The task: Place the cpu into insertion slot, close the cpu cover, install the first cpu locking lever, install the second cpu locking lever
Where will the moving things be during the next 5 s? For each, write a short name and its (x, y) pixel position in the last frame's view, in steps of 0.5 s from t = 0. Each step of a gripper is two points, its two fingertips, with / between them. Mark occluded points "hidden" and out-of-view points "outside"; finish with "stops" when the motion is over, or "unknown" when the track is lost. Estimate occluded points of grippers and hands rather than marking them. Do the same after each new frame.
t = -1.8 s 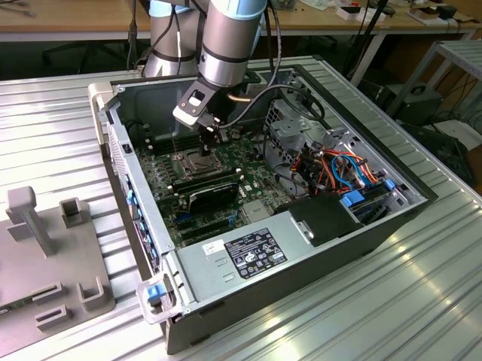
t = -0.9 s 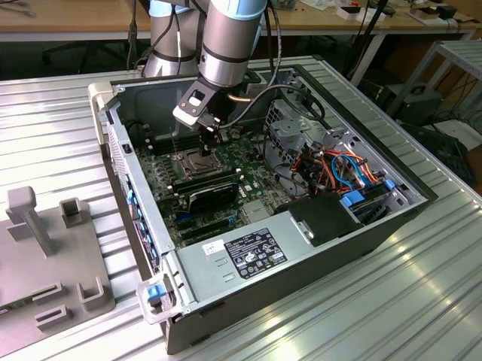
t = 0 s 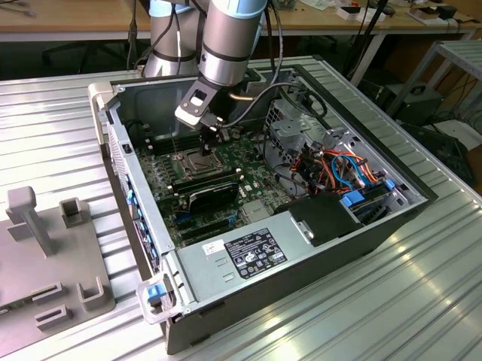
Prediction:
gripper: (206, 152)/(206, 152) (207, 147)/(207, 147) (208, 141)/(208, 141) (209, 141)/(208, 141) (209, 141)/(209, 141) (209, 141)/(209, 141) (209, 142)/(209, 141) (210, 142)/(209, 142) (208, 142)/(207, 142) (202, 144)/(202, 144) (195, 145)/(195, 145)

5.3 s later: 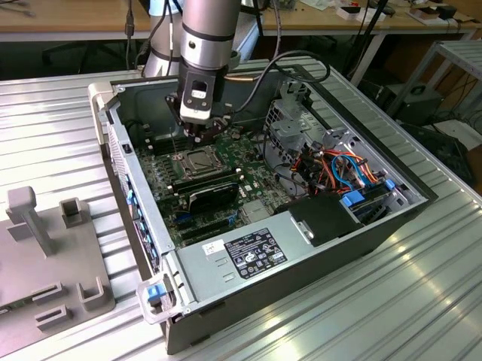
gripper: (194, 146)/(194, 146) (194, 146)/(194, 146) (188, 148)/(187, 147) (182, 149)/(182, 149) stops

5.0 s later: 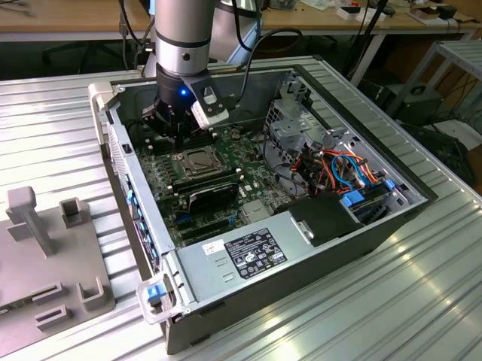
gripper: (180, 148)/(180, 148) (180, 148)/(180, 148) (180, 148)/(180, 148) (177, 148)/(177, 148) (176, 148)/(175, 148) (174, 145)/(174, 145) (173, 142)/(173, 142) (170, 141)/(170, 141) (169, 140)/(169, 140) stops

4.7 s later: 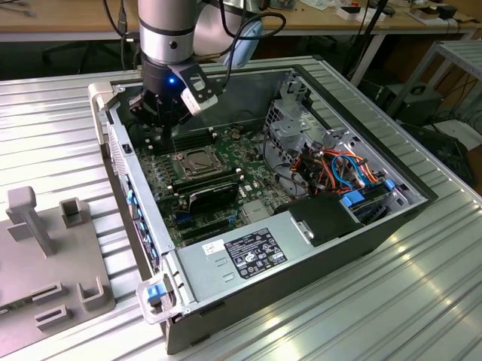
metal cpu locking lever: (174, 142) (176, 141) (185, 143) stops
gripper: (168, 137)/(167, 137) (173, 135)/(172, 136) (178, 134)/(178, 134) (178, 134)/(178, 134) (179, 135)/(178, 135) (179, 135)/(178, 135) (179, 135)/(178, 135) (180, 136)/(179, 136) (183, 137)/(183, 137) (187, 138)/(186, 138) (187, 139)/(187, 139)

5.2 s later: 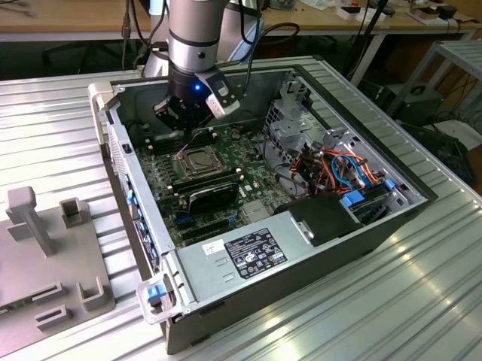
gripper: (187, 139)/(187, 139) (190, 141)/(190, 141) (191, 143)/(191, 143) (194, 142)/(194, 142) (197, 142)/(196, 142) (198, 142)/(197, 142) stops

